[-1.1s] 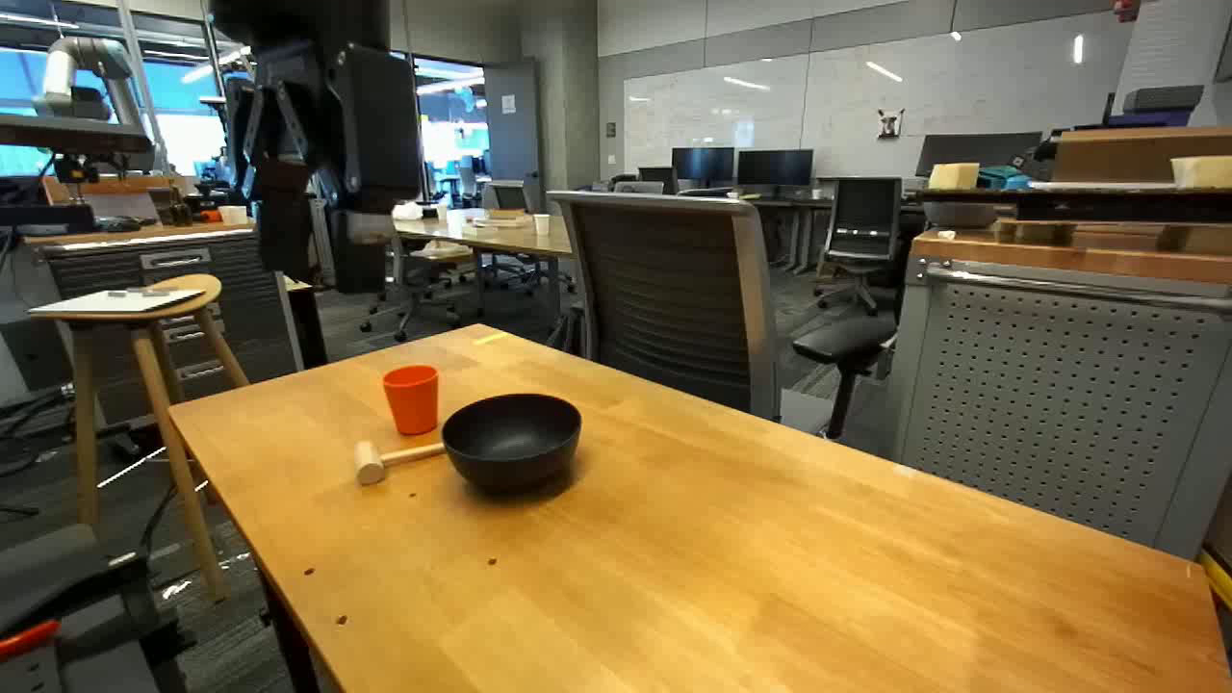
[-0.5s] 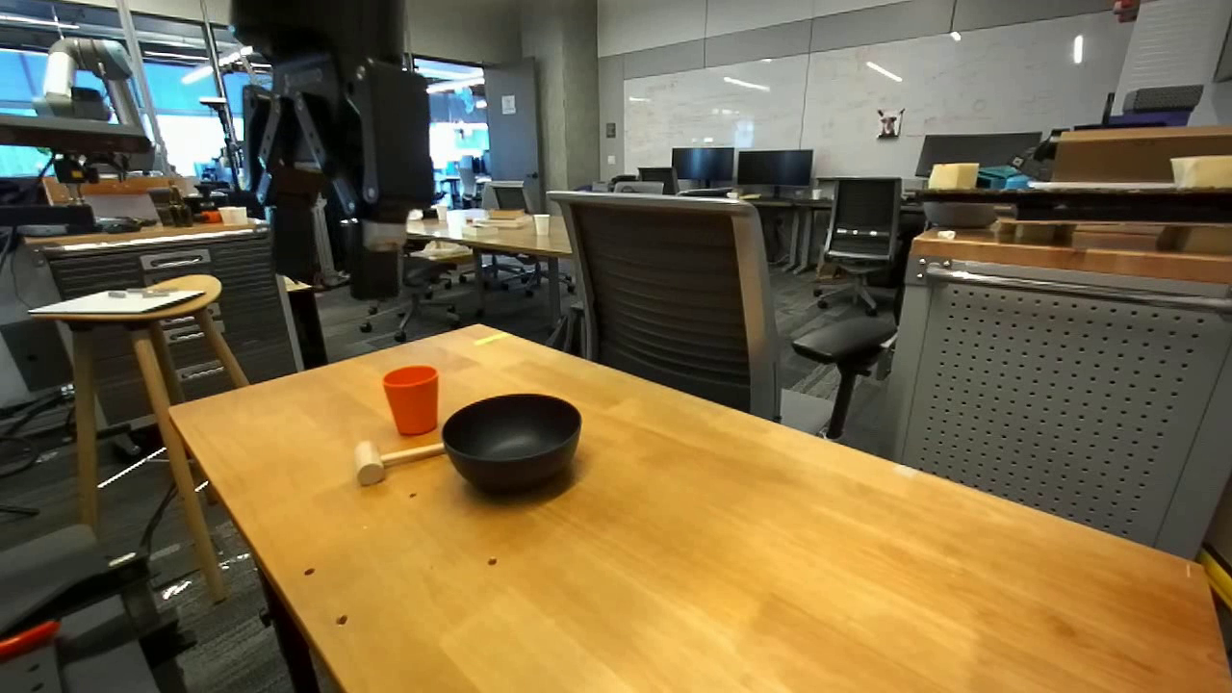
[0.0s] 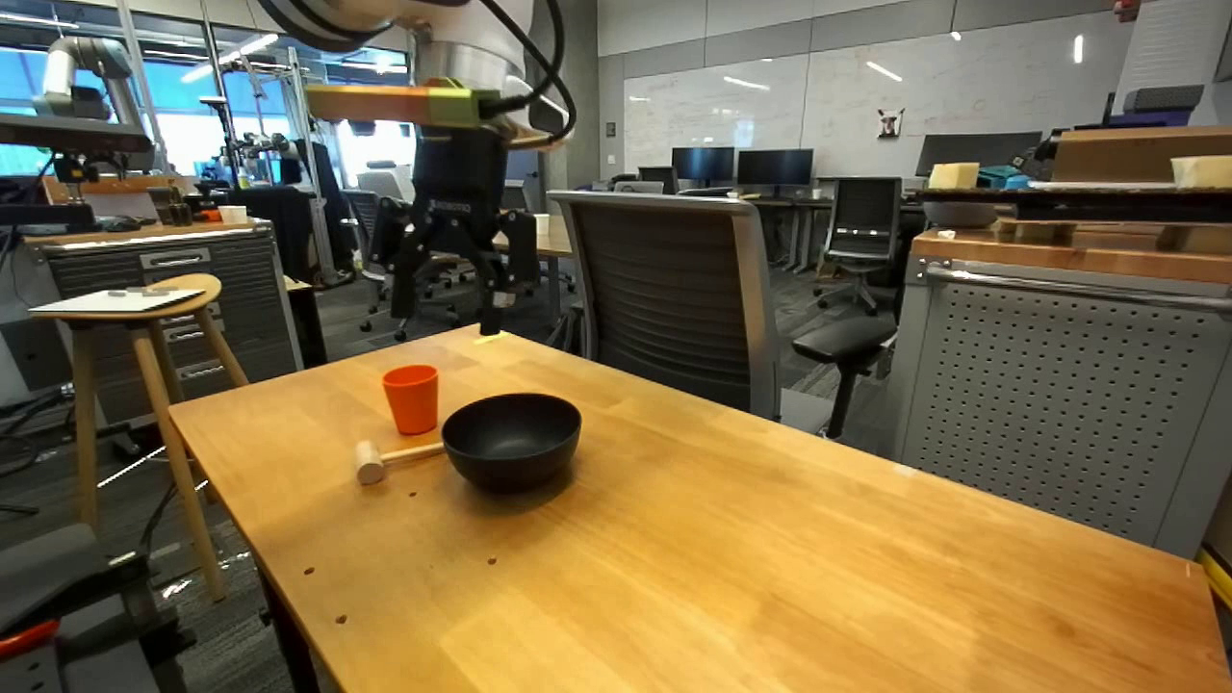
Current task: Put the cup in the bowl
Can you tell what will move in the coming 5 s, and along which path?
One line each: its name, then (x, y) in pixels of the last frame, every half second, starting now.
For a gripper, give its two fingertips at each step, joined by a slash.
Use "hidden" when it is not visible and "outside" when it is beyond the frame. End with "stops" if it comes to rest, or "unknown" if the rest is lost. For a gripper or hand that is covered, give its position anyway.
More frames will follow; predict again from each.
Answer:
orange cup: (412, 398) (412, 398) (412, 398) (412, 398) (412, 398) (413, 398) (423, 395) (443, 386) (485, 362) (532, 344) (537, 380)
gripper: (489, 335)/(406, 321) (509, 356)/(437, 349) (496, 367)/(432, 359) (488, 364)/(428, 352) (494, 377)/(436, 366) (490, 394)/(434, 382) (471, 398)/(448, 393) (463, 390)/(459, 389) (517, 357)/(513, 356) (571, 329)/(566, 329) (564, 378)/(559, 377)

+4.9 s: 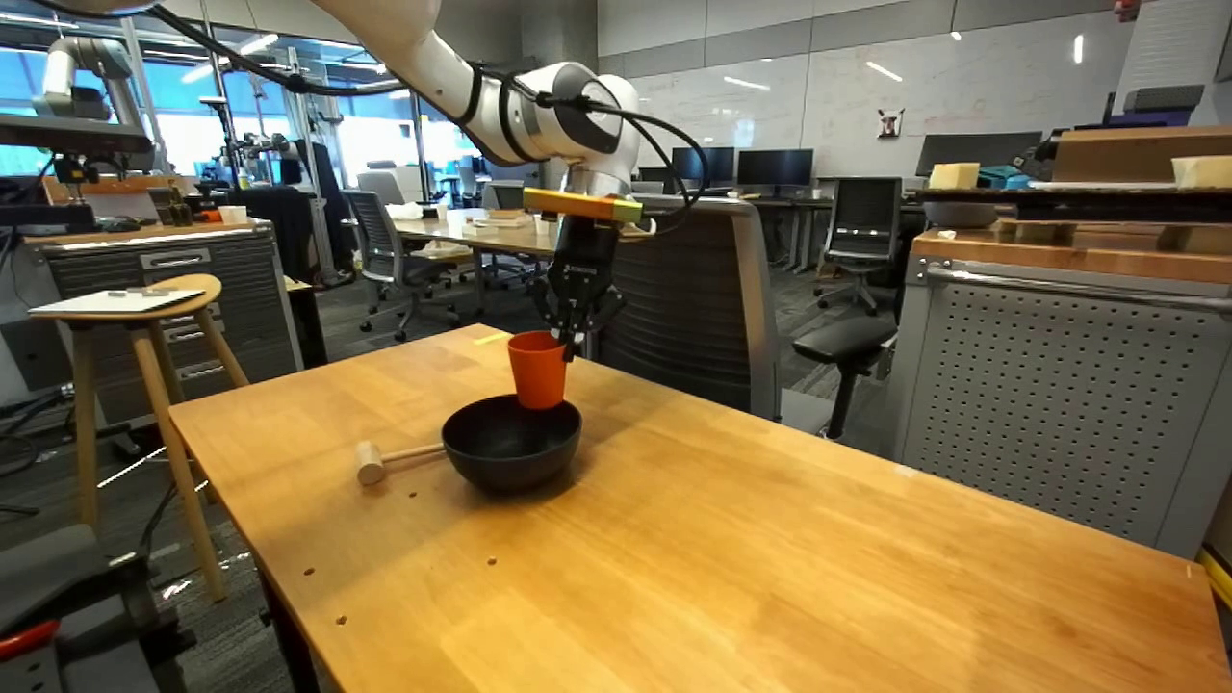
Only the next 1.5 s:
orange cup: (539, 368) (530, 412) (528, 428) (529, 429)
gripper: (569, 363)/(564, 362) (557, 408)/(551, 407) (588, 411)/(541, 403) (620, 339)/(549, 337)

